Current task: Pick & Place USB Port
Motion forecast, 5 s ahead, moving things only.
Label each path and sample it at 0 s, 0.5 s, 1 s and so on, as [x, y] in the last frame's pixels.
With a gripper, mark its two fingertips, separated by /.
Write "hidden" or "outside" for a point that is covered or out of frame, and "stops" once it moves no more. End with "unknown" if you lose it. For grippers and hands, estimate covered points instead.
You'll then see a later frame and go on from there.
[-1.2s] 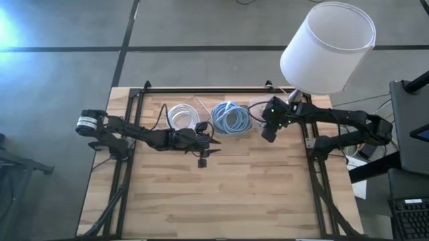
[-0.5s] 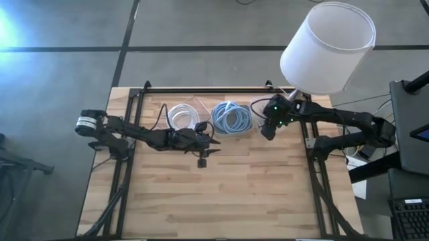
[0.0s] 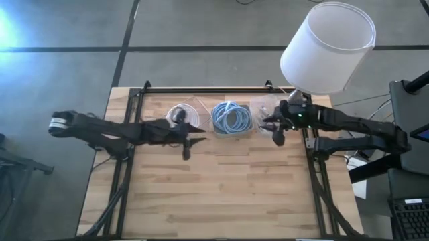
robot's left gripper: [206, 131]/[207, 136] [178, 121]/[180, 126] [165, 120]/[167, 124] [162, 121]/[164, 126] [165, 124]/[167, 128] stops
robot's right gripper: [262, 127]/[263, 122] [260, 132]/[261, 128] [266, 135]/[267, 131] [273, 136]/[273, 133] [272, 138]/[272, 135] stops

